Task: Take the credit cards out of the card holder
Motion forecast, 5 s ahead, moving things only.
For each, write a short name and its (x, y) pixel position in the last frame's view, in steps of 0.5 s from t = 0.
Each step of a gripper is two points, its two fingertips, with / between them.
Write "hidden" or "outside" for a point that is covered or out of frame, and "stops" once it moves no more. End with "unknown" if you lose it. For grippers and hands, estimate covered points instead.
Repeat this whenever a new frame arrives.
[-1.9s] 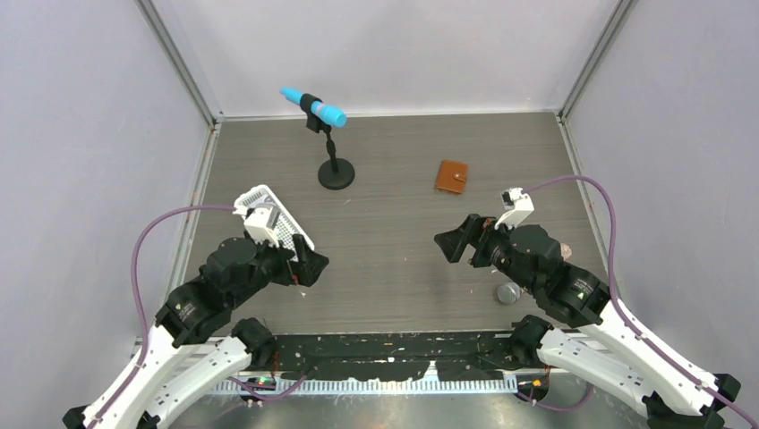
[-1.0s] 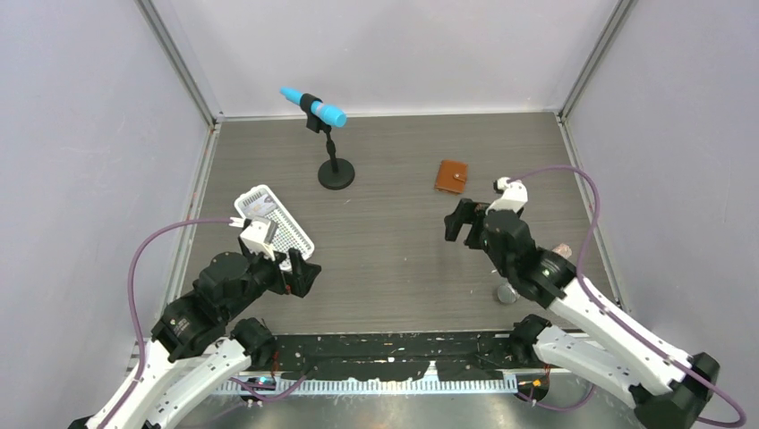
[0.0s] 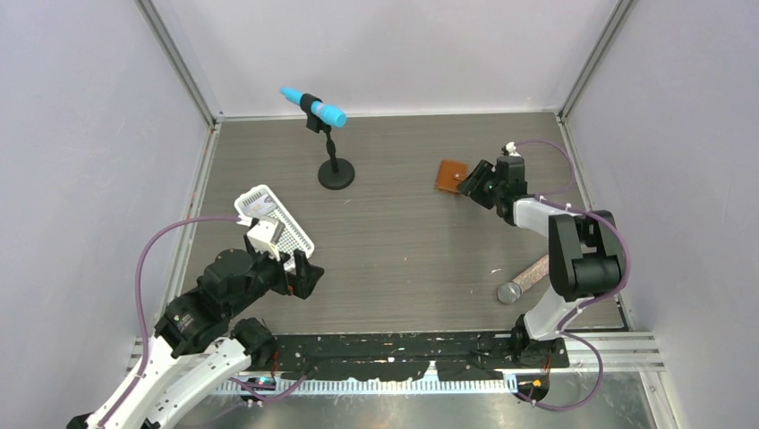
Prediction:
brown leather card holder: (452, 177) (452, 177) (452, 177) (448, 183) (438, 213) (407, 239) (406, 243) (404, 251) (400, 267) (396, 283) (388, 290)
robot's left gripper: (291, 255)/(324, 268) (291, 255)/(324, 268) (291, 255)/(324, 268) (291, 255)/(324, 268) (294, 257)/(327, 270) (319, 268)/(346, 277) (351, 252)/(369, 259) (374, 243)/(388, 248) (385, 247)/(390, 249) (377, 280)/(378, 280) (369, 289)/(370, 289)
robot's right gripper: (458, 186)/(470, 194) (458, 185)/(467, 193) (459, 182)/(466, 190) (459, 185)/(459, 186) (446, 214)/(447, 215) (421, 246)/(421, 246) (424, 249)/(424, 249) (425, 252)/(425, 252) (422, 260)/(422, 260) (417, 283)/(417, 283) (425, 288)/(427, 288)

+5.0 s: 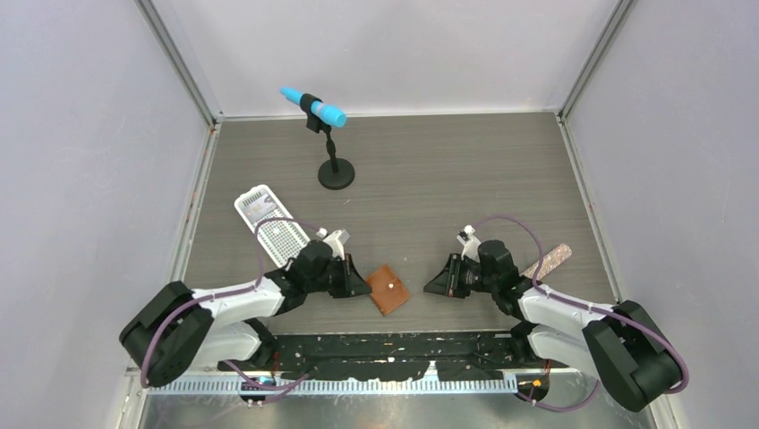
robot's left gripper: (369, 289)/(370, 289) (360, 287)/(374, 287) (346, 277)/(360, 277) (339, 287)/(353, 286) (339, 287)/(353, 287) (340, 290)/(355, 290) (342, 291)/(356, 290) (345, 293)/(357, 292) (346, 295)/(364, 295) (359, 293)/(380, 298) (360, 293)/(379, 299)
robot's right gripper: (425, 288)/(426, 288) (416, 285)/(422, 284) (389, 284)/(402, 280) (380, 284)/(394, 279) (384, 286)/(396, 281) (387, 289)/(400, 283) (392, 287)/(399, 284) (395, 286)/(396, 285) (393, 280)/(394, 279) (386, 276)/(387, 275) (386, 276)/(387, 276)

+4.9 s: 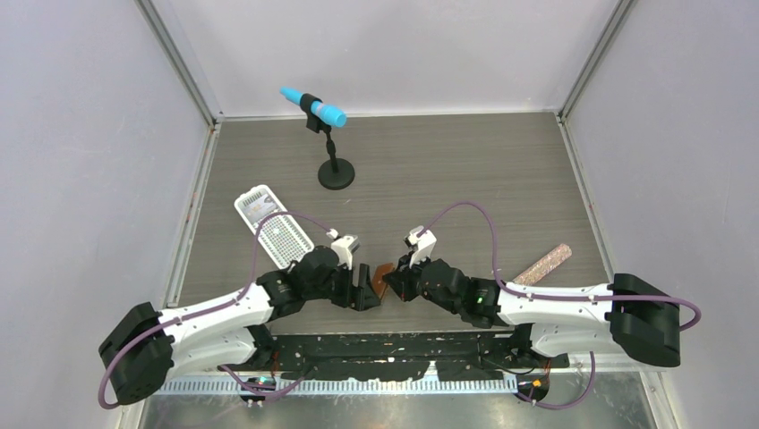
robot's left gripper: (360, 294)/(380, 300) (355, 284)/(370, 288) (351, 289)/(365, 291) (348, 282)/(371, 289) (358, 282)/(382, 293) (360, 281)/(379, 289) (357, 280)/(377, 287) (355, 284)/(374, 291) (344, 276)/(364, 282) (313, 275)/(335, 276) (312, 281)/(333, 282)
robot's right gripper: (385, 276)/(386, 275) (391, 276)/(392, 276) (396, 276)/(397, 276) (399, 275)/(399, 274) (393, 274)/(394, 273) (400, 274)/(401, 272) (417, 272)/(428, 266) (413, 264)/(428, 260) (388, 277)/(413, 270) (363, 295)/(392, 283) (366, 298)/(389, 288)

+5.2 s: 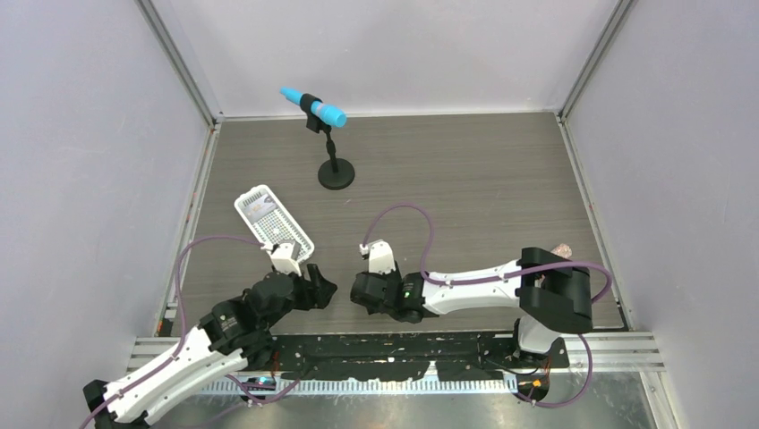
brown leather card holder: hidden (372, 289) (376, 287) (379, 285) (382, 284) (383, 284) (383, 284) (384, 286) (387, 287) (391, 284) (394, 283)
silver credit card: hidden (372, 290) (375, 289) (375, 286) (372, 286) (370, 286) (370, 287) (376, 291) (382, 292) (387, 289) (390, 289)
robot's left gripper: (314, 284)/(335, 285) (324, 288)/(344, 290) (338, 292)/(354, 294) (348, 289)/(363, 291) (356, 282)/(367, 282) (363, 279)/(374, 280) (372, 283)/(383, 284) (387, 286)/(396, 287) (395, 276)/(404, 277) stops
robot's right gripper: (370, 297)/(388, 290) (382, 289)/(383, 288) (393, 284)/(394, 284) (397, 282)/(398, 282) (405, 284)/(406, 284) (407, 289)/(411, 288) (407, 290)/(412, 289) (407, 284)/(416, 283) (405, 285)/(412, 283) (402, 282)/(410, 279) (413, 268)/(435, 260)

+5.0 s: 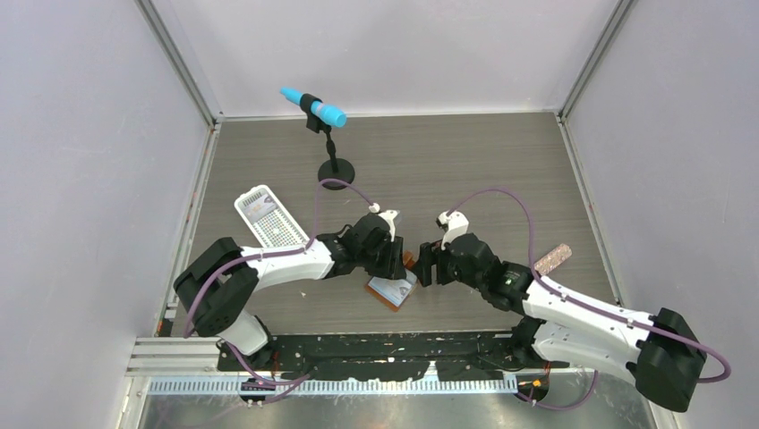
brown leather card holder: (394, 283) (389, 287) (384, 291) (382, 297) (386, 295) (386, 295) (389, 294) (391, 292) (394, 288) stops
silver credit card: (390, 289) (384, 294) (378, 299) (376, 302) (378, 300) (378, 299) (382, 300) (383, 299) (386, 294) stops
robot's left gripper: (396, 272)/(405, 274) (391, 276)/(401, 278) (378, 278)/(389, 279) (387, 276)/(397, 277) (392, 278)/(402, 279) (392, 277)/(402, 278) (375, 267)/(384, 267) (368, 299)/(375, 299) (369, 294)/(375, 294) stops
robot's right gripper: (413, 269)/(435, 260) (413, 275)/(419, 272) (409, 288)/(410, 288) (406, 296)/(410, 297) (410, 288)/(422, 289) (393, 290)/(400, 289) (396, 300)/(402, 299) (396, 298)/(401, 298) (401, 295)/(405, 295) stops

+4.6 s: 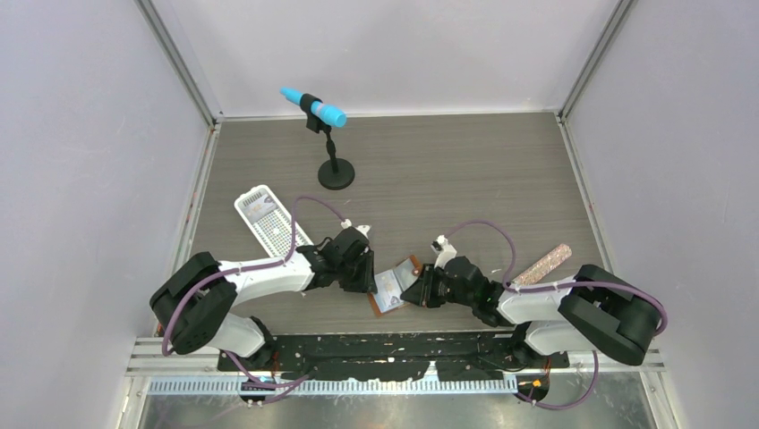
silver credit card: (387, 292) (390, 290) (394, 288) (400, 284) (408, 282) (408, 288) (405, 296) (400, 308) (400, 308) (400, 308) (402, 302)
robot's left gripper: (369, 288)/(375, 288) (369, 288)/(375, 288) (369, 288)/(375, 288) (369, 288)/(376, 289) (368, 287)/(375, 289) (368, 285)/(379, 287) (362, 281)/(376, 283) (369, 283)/(380, 285) (379, 289)/(389, 290) stops
robot's right gripper: (401, 296)/(403, 295) (405, 292)/(405, 292) (411, 292)/(411, 292) (413, 283)/(413, 283) (423, 272)/(424, 272) (425, 280)/(425, 280) (423, 282)/(423, 282) (420, 286)/(422, 286) (410, 299)/(420, 298) (407, 314)/(413, 313) (405, 309)/(407, 309)

